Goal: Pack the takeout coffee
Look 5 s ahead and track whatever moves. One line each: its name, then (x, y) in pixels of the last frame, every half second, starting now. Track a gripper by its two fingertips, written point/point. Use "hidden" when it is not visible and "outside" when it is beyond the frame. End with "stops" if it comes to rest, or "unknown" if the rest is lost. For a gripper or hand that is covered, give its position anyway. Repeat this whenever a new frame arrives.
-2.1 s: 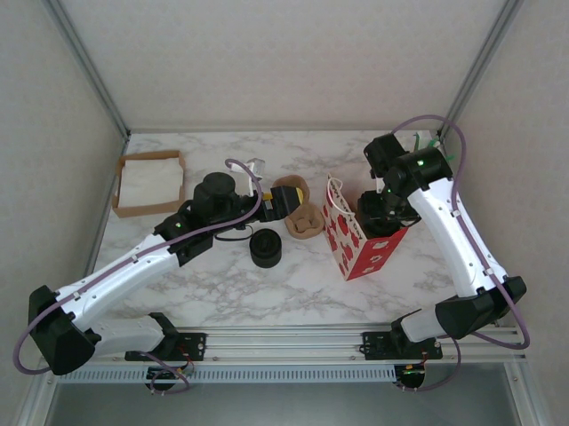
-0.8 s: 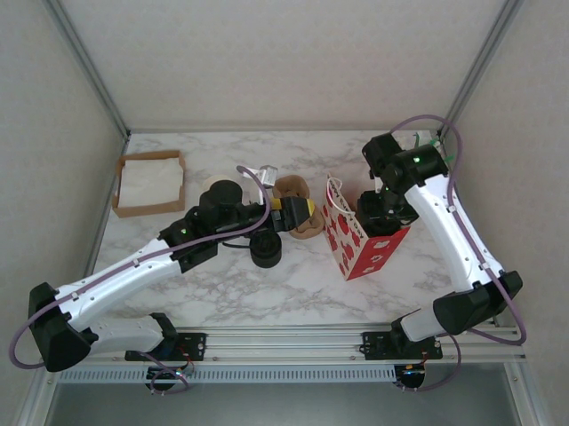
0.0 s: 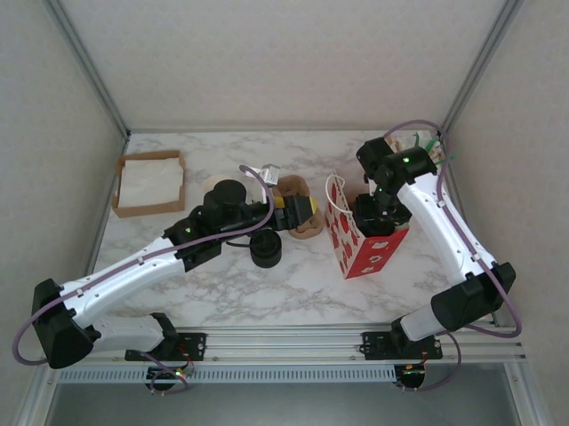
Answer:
robot's left gripper: (296, 202)/(315, 202) (297, 197)/(317, 197) (297, 197)/(317, 196) (298, 197)/(317, 196) (298, 197)/(317, 196) (301, 200)/(321, 199) (312, 207)/(331, 208) (318, 201)/(331, 202) (325, 199)/(326, 199) stops
robot's right gripper: (365, 223)/(390, 221) (363, 226)/(388, 224) (362, 224)/(387, 223) (362, 224)/(387, 222) (361, 224)/(386, 223) (361, 225)/(385, 223) (361, 224)/(386, 223) (361, 225)/(386, 223) (361, 226)/(385, 224) (360, 231)/(383, 229) (357, 233)/(381, 232)

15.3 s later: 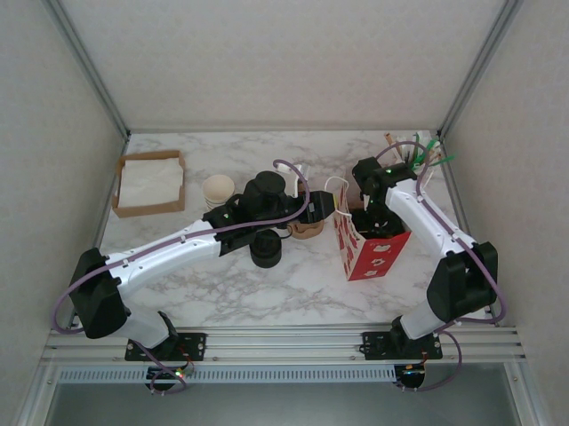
robot's left gripper: (322, 200)/(335, 199) (322, 199)/(336, 199) (323, 199)/(336, 198) (322, 198)/(337, 197) (322, 195)/(340, 194) (321, 195)/(341, 194) (317, 193)/(341, 193) (310, 185)/(334, 185) (291, 179)/(315, 180) (253, 186)/(277, 185) (227, 199)/(254, 195)
robot's right gripper: (358, 238)/(387, 237) (358, 235)/(389, 234) (359, 234)/(391, 233) (360, 230)/(393, 229) (362, 221)/(396, 221) (365, 213)/(400, 215) (372, 204)/(405, 207) (378, 195)/(407, 198) (369, 192)/(397, 192) (344, 197)/(368, 196) (292, 220)/(319, 208)

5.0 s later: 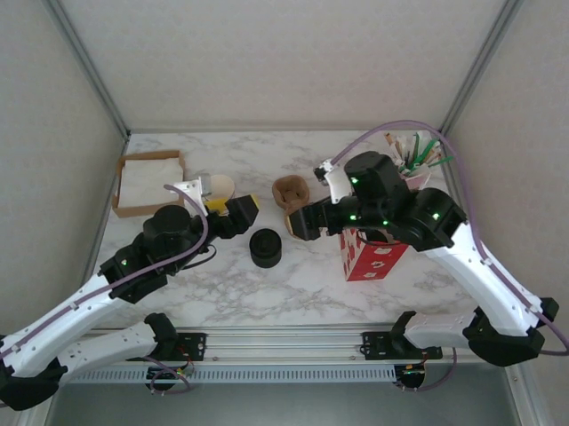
brown paper-wrapped straw: (397, 154) (397, 154) (397, 154) hidden hidden hidden (397, 154) (397, 154) (398, 152) (402, 146) (405, 140)
robot's left gripper: (226, 199)/(253, 195) (220, 207)/(246, 201) (238, 207)/(263, 202) (257, 192)/(279, 189) (271, 181)/(291, 178) (265, 178)/(284, 175) (259, 178)/(278, 175) (258, 178)/(277, 175) (258, 175)/(278, 172) (271, 169)/(295, 167) (300, 162)/(325, 163)
robot's right gripper: (292, 220)/(318, 208) (281, 226)/(310, 209) (305, 197)/(339, 186) (338, 176)/(375, 173) (375, 142)/(399, 144) (382, 134)/(399, 133) (386, 134)/(396, 133) (391, 133)/(392, 133) (406, 120)/(406, 120) (426, 112)/(426, 112) (436, 126)/(436, 126)

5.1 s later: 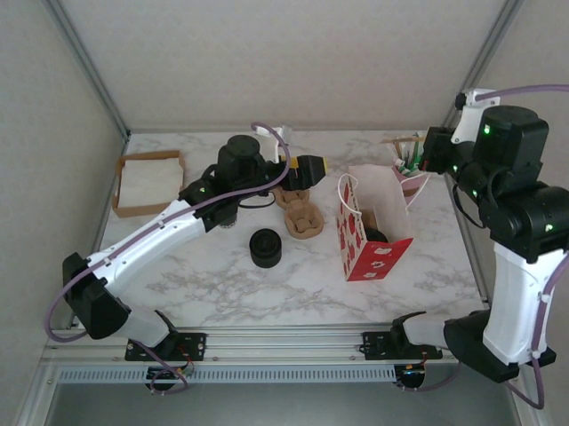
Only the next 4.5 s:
brown paper-wrapped straw: (405, 139) (393, 182) (380, 203) (373, 205) (371, 209) (370, 211) (374, 220) (379, 228) stops
robot's left gripper: (301, 161)/(326, 163) (307, 162)/(332, 164) (304, 164)/(330, 165) (294, 166)/(322, 166) (288, 167)/(318, 167) (289, 169)/(319, 168) (278, 169)/(309, 167) (258, 160)/(290, 156) (231, 151)/(256, 147) (219, 163)/(238, 160)
robot's right gripper: (434, 132)/(434, 132) (423, 169)/(423, 169) (402, 186)/(402, 186) (381, 189)/(381, 189) (375, 194)/(375, 194) (373, 192)/(373, 192) (366, 193)/(379, 196) (364, 182)/(386, 186) (363, 175)/(396, 180) (364, 177)/(398, 183)

